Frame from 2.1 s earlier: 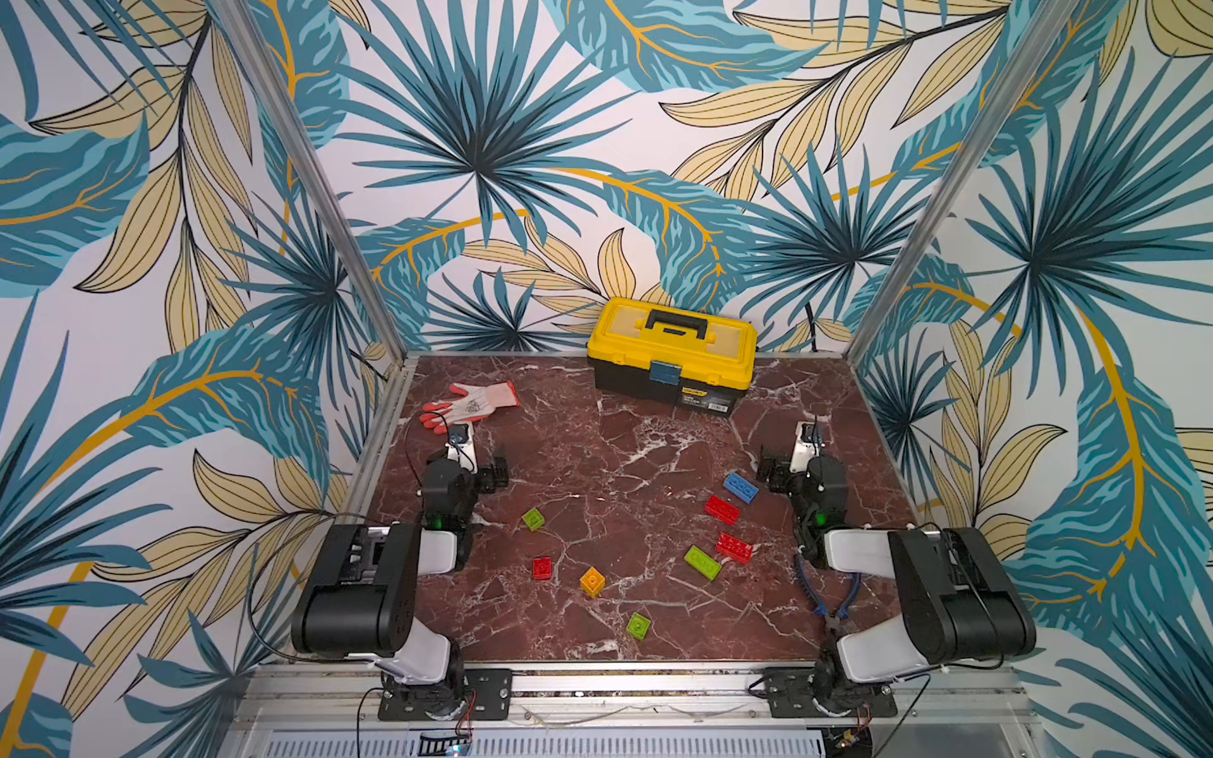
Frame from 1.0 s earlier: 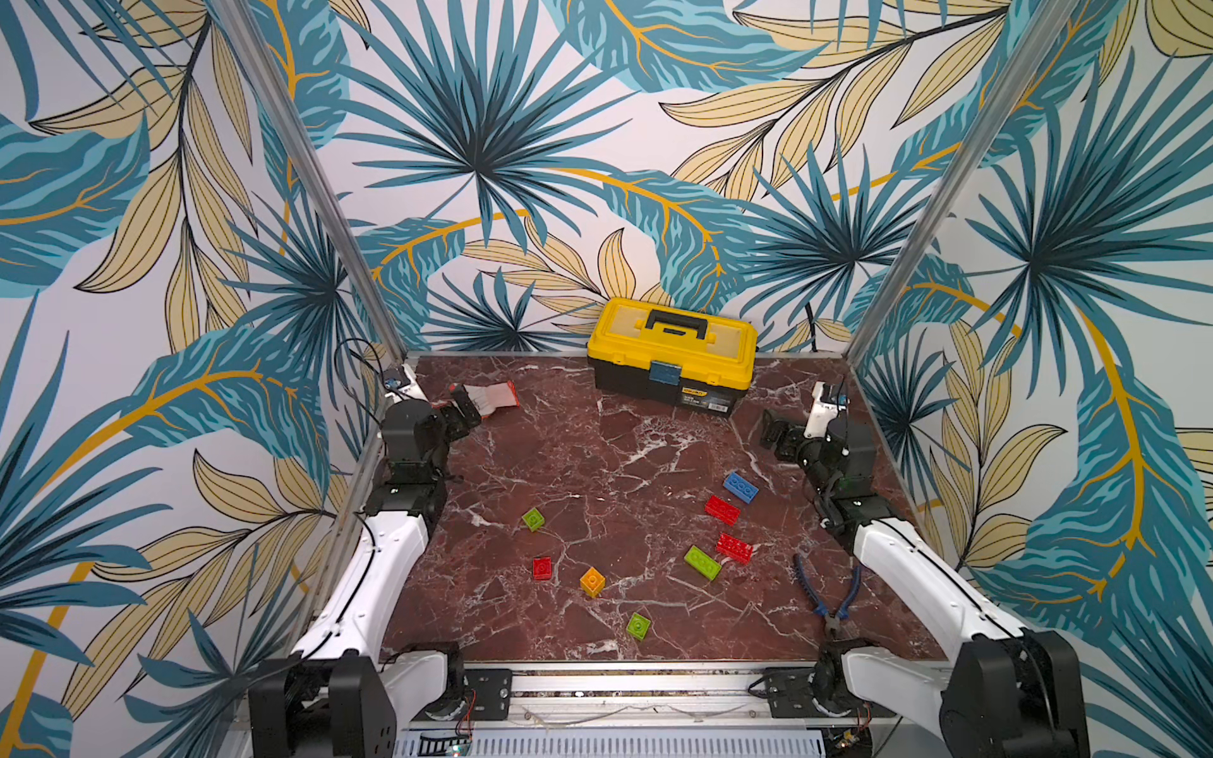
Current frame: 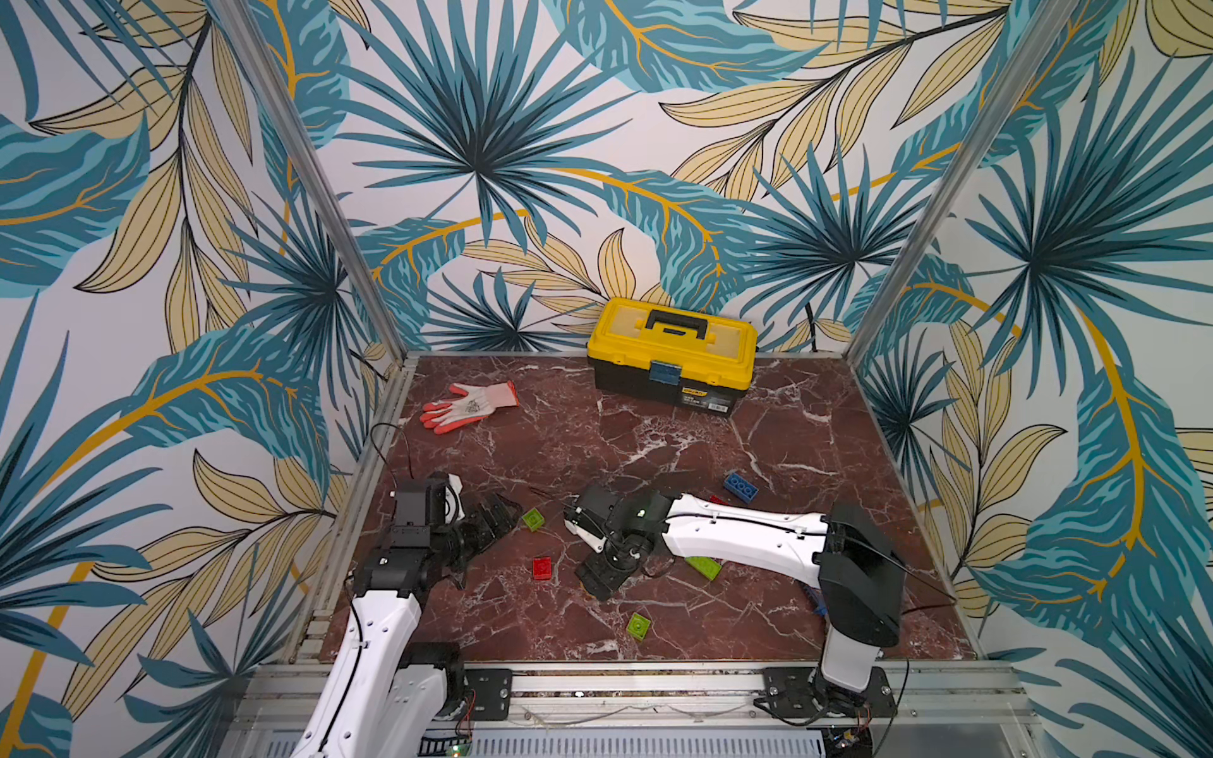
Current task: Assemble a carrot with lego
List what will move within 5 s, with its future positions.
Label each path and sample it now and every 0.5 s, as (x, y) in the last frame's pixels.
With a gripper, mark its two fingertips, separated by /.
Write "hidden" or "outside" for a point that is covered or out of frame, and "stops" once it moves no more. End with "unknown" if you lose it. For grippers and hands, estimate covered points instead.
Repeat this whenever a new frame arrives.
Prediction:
robot's left gripper: (487, 538)/(521, 509) (465, 551)/(501, 516) (465, 549)/(501, 515) (501, 530)/(536, 506) (509, 524)/(543, 502) (511, 524)/(546, 503) (527, 518)/(560, 502) (533, 509)/(566, 495) stops
robot's right gripper: (589, 589)/(619, 556) (588, 589)/(609, 566) (593, 577)/(604, 566) (618, 517)/(628, 508) (621, 530)/(630, 518) (627, 526)/(654, 488) (702, 526)/(733, 489) (727, 553)/(753, 519) (725, 555)/(746, 528) (727, 559)/(738, 544) (722, 538)/(731, 528)

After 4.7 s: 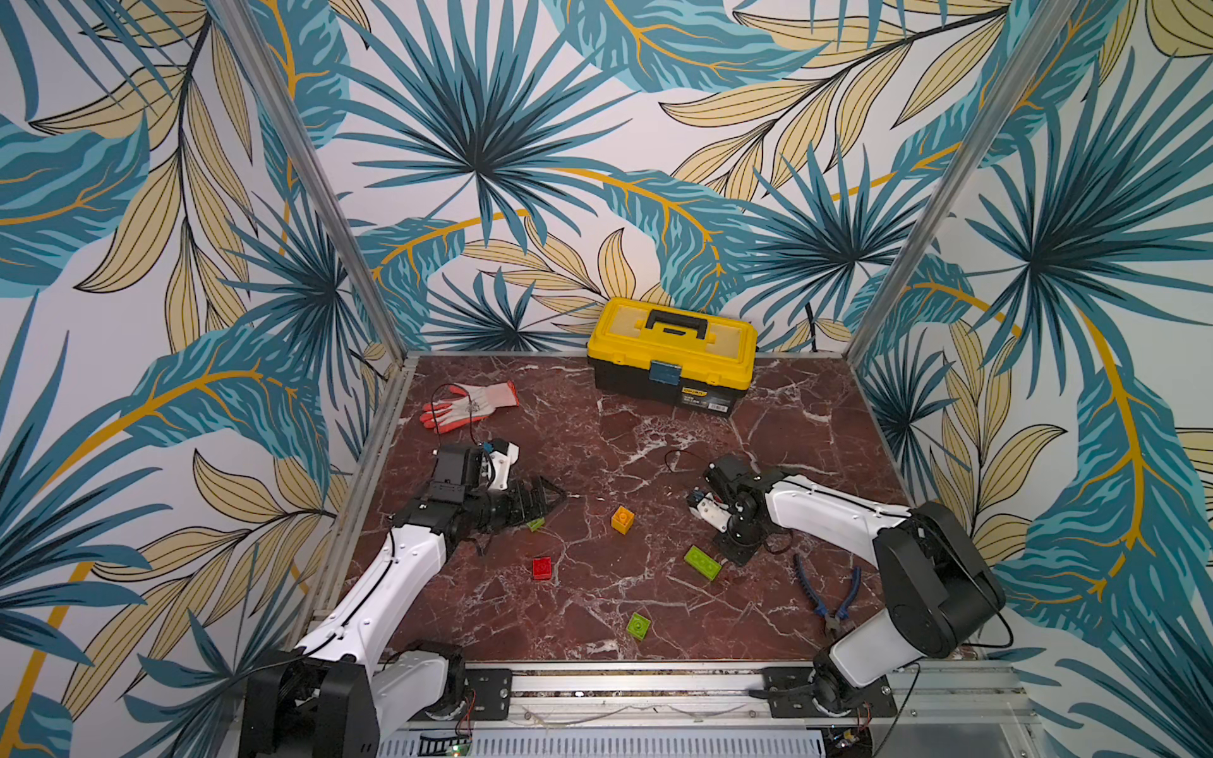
robot's left gripper: (532, 509)/(565, 495) (532, 509)/(565, 495) (536, 517)/(569, 501) (550, 527)/(582, 512) stops
robot's right gripper: (729, 557)/(737, 546) (695, 511)/(706, 501) (621, 515)/(631, 505) (621, 517)/(630, 507) (620, 522)/(629, 512) (618, 528)/(626, 517) (618, 530)/(626, 519) (621, 529)/(630, 517) (621, 528)/(630, 517) (621, 530)/(635, 513) (625, 529)/(652, 491)

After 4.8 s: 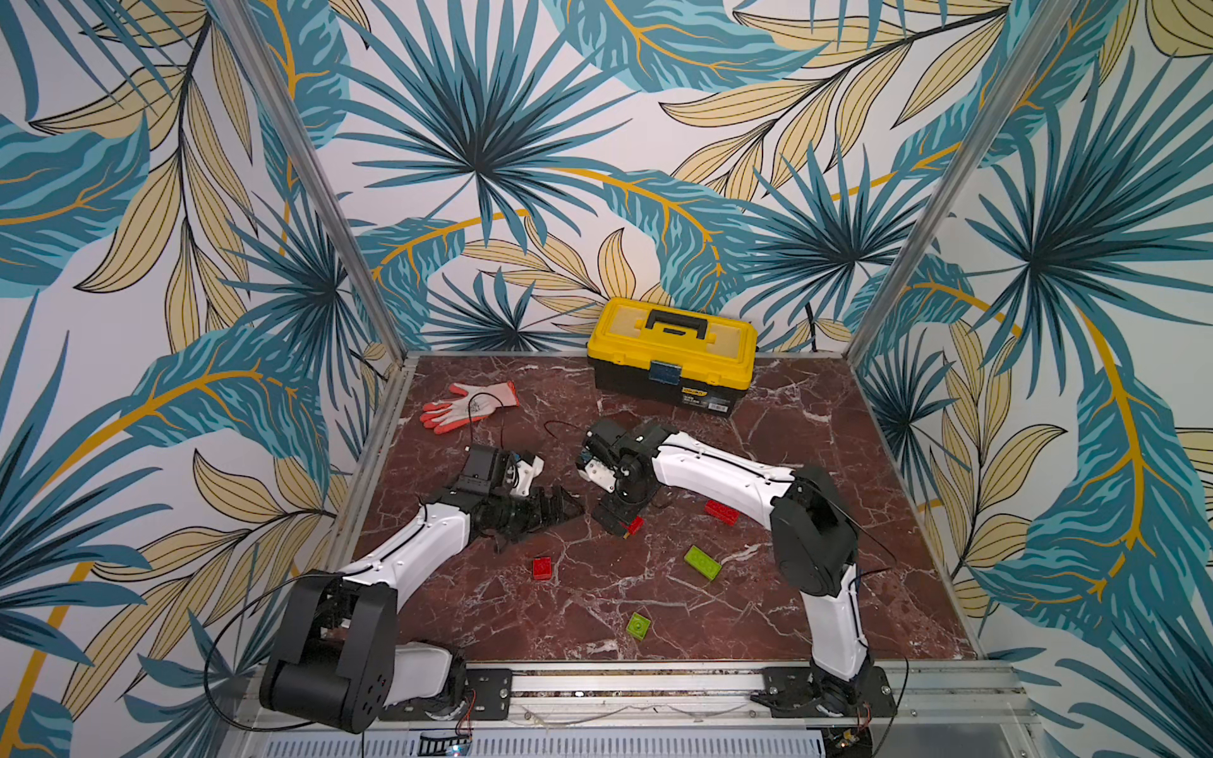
long red lego brick: (722, 510) (722, 510) (722, 510) (724, 513) (713, 515) (681, 513) (649, 511) (629, 510) stops
robot's left gripper: (551, 524)/(583, 510) (572, 505)/(605, 495) (586, 496)/(618, 487) (587, 499)/(620, 490) (587, 499)/(620, 490) (575, 511)/(607, 500) stops
robot's right gripper: (609, 530)/(636, 495) (698, 505)/(733, 477) (703, 512)/(726, 495) (710, 511)/(729, 498) (715, 515)/(725, 507) (652, 491)/(663, 482) (626, 514)/(636, 504) (619, 514)/(629, 504) stops

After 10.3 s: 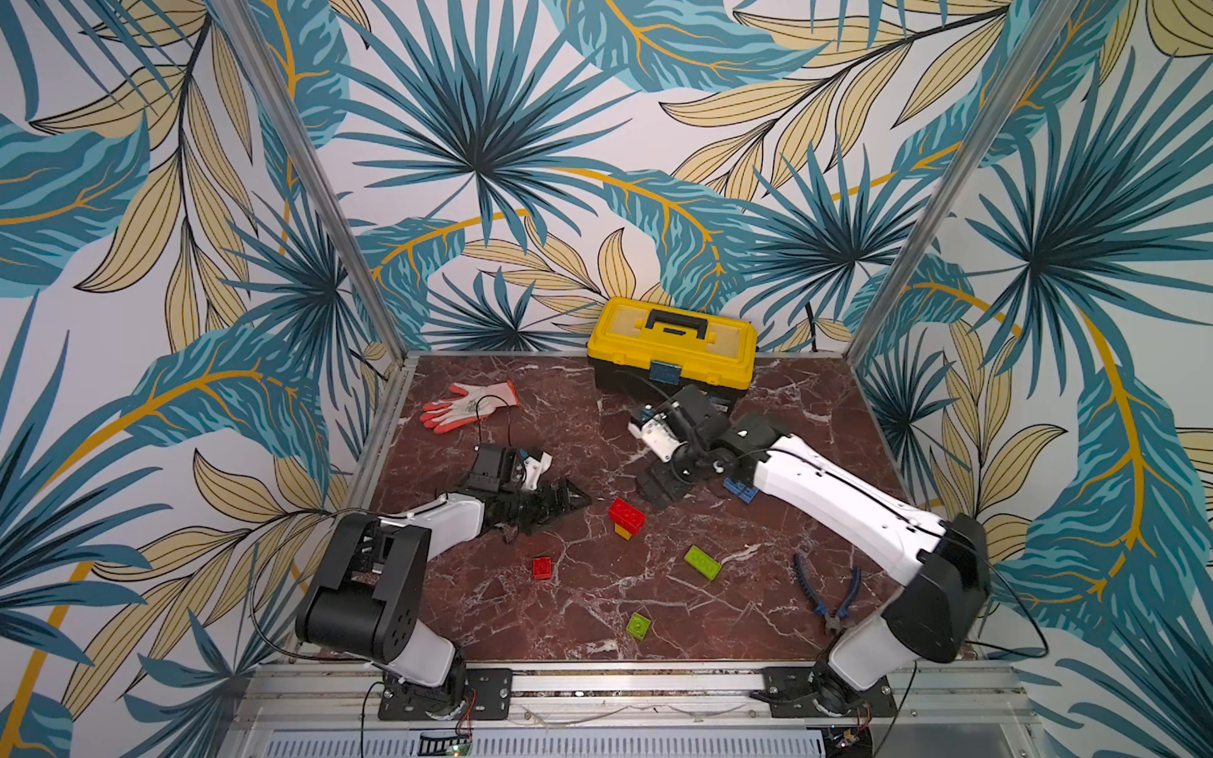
long blue lego brick: (741, 487) (741, 487) (743, 489) (745, 491) (684, 472) (635, 500) (632, 509) stops
robot's right gripper: (638, 493)/(672, 460) (722, 491)/(758, 469) (732, 488)/(756, 474) (735, 490)/(746, 483) (676, 473)/(686, 465) (630, 502)/(639, 491) (627, 509)/(637, 498) (622, 516)/(631, 505) stops

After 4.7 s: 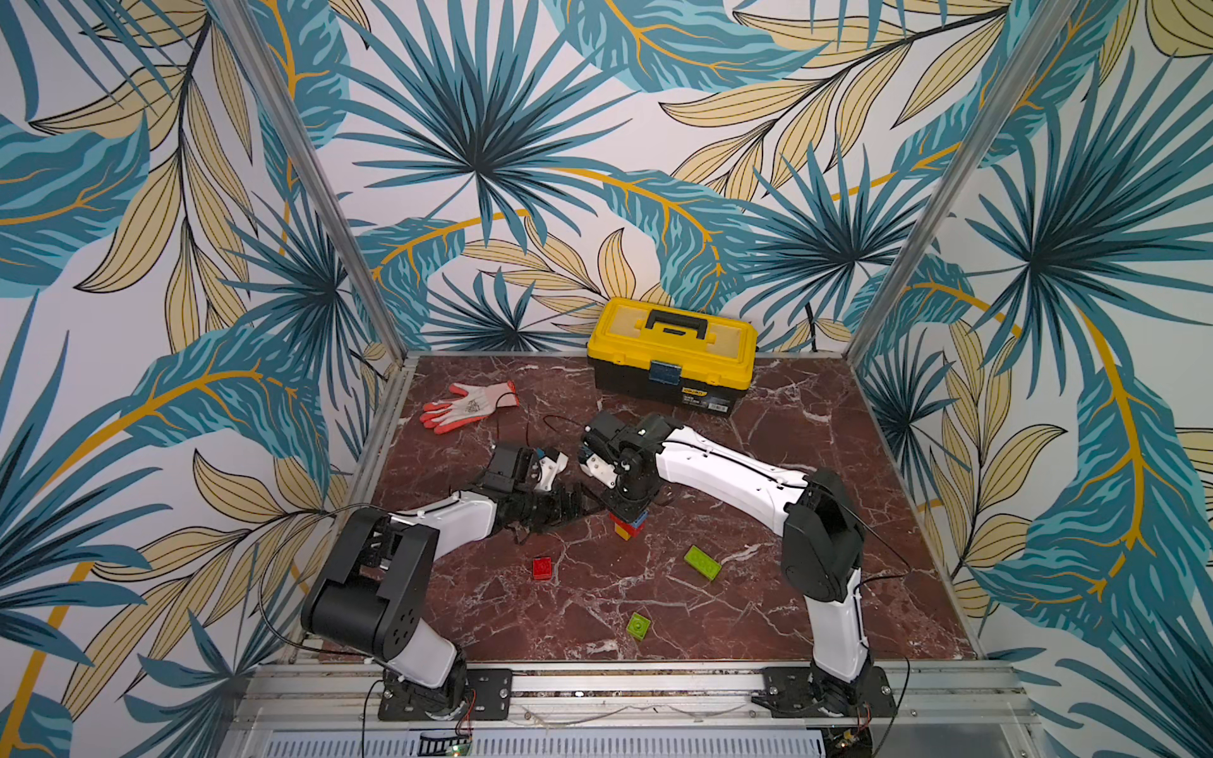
robot's left gripper: (576, 518)/(604, 506) (576, 519)/(604, 507) (576, 519)/(604, 507) (576, 519)/(604, 507) (576, 519)/(604, 507) (576, 519)/(604, 507) (570, 499)/(599, 491) (548, 520)/(582, 512) (540, 530)/(574, 521) stops
robot's right gripper: (621, 516)/(630, 505) (620, 517)/(630, 506) (618, 517)/(628, 507) (618, 515)/(627, 504) (624, 522)/(637, 506) (617, 516)/(645, 482) (655, 516)/(698, 489) (620, 595)/(673, 583) (622, 612)/(663, 622) (624, 623)/(649, 633) (627, 627)/(645, 634)

